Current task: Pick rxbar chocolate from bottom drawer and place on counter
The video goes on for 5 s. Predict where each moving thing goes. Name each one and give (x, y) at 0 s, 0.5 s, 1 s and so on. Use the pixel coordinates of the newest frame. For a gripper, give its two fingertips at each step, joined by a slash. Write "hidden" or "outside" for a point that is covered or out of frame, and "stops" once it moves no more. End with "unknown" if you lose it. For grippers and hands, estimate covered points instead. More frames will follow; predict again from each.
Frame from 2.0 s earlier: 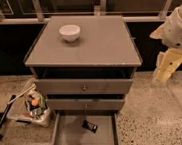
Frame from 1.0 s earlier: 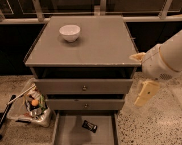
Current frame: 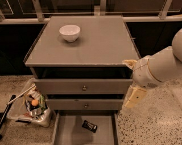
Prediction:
robot gripper: (123, 61)/(125, 107) (118, 69)/(119, 112) (116, 76)/(116, 115) (115, 83)/(114, 118) (114, 88)/(112, 122) (111, 93)/(109, 126) (107, 99)/(104, 130) (103, 104)/(99, 134) (101, 106)/(97, 135) (100, 108)/(96, 137) (100, 112)/(95, 139)

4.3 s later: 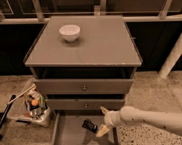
robot gripper: (100, 107)/(97, 137) (100, 111)/(95, 139) (99, 114)/(94, 140) (98, 116)/(92, 141) (97, 117)/(91, 141) (97, 118)/(91, 141) (97, 117)/(90, 140) (96, 116)/(90, 138) (95, 116)/(89, 138) (93, 116)/(87, 138) (93, 117)/(88, 139)

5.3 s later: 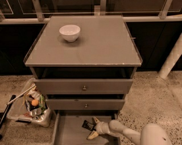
robot gripper: (94, 118)/(88, 139) (91, 121)/(87, 134) (90, 123)/(87, 131) (90, 123)/(88, 131) (89, 123)/(87, 131) (90, 124)/(89, 127) (90, 124)/(89, 126) (90, 123)/(89, 127) (90, 121)/(88, 130) (93, 116)/(89, 136) (94, 115)/(89, 138)

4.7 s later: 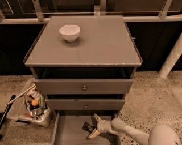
black chocolate rxbar: (90, 128) (90, 128) (90, 128) (90, 128) (90, 128) (90, 127) (90, 127) (90, 126) (91, 125) (91, 123) (92, 120)
robot gripper: (94, 114)/(89, 138) (94, 116)/(89, 138) (94, 118)/(88, 138) (93, 120)/(88, 136) (91, 122)/(88, 133) (90, 125)/(89, 130) (90, 126)/(89, 129) (90, 126)/(89, 129) (91, 123)/(89, 131) (93, 119)/(89, 134) (94, 115)/(88, 137)

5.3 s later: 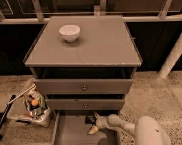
black chocolate rxbar: (92, 120) (92, 120) (92, 120) (92, 120) (92, 120) (92, 120) (92, 122) (94, 123) (96, 125) (99, 125) (103, 123)
robot gripper: (94, 112)/(88, 134) (94, 112)/(88, 133) (95, 111)/(89, 131) (94, 111)/(89, 131) (94, 112)/(89, 130) (93, 114)/(89, 129) (91, 118)/(89, 125) (92, 119)/(90, 126) (94, 120)/(92, 127) (97, 120)/(95, 128) (101, 118)/(99, 126)

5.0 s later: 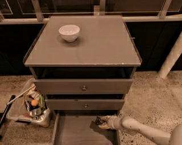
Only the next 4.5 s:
black chocolate rxbar: (103, 123) (106, 118) (107, 116) (107, 115) (107, 114) (107, 108) (106, 100) (108, 89) (107, 80) (106, 72)
robot gripper: (101, 118)/(99, 126) (105, 113)/(103, 122) (106, 112)/(104, 120) (105, 110)/(104, 120) (104, 109)/(104, 119) (104, 103)/(103, 114) (103, 94)/(102, 106) (104, 83)/(104, 95) (103, 74)/(103, 87) (102, 65)/(103, 78)

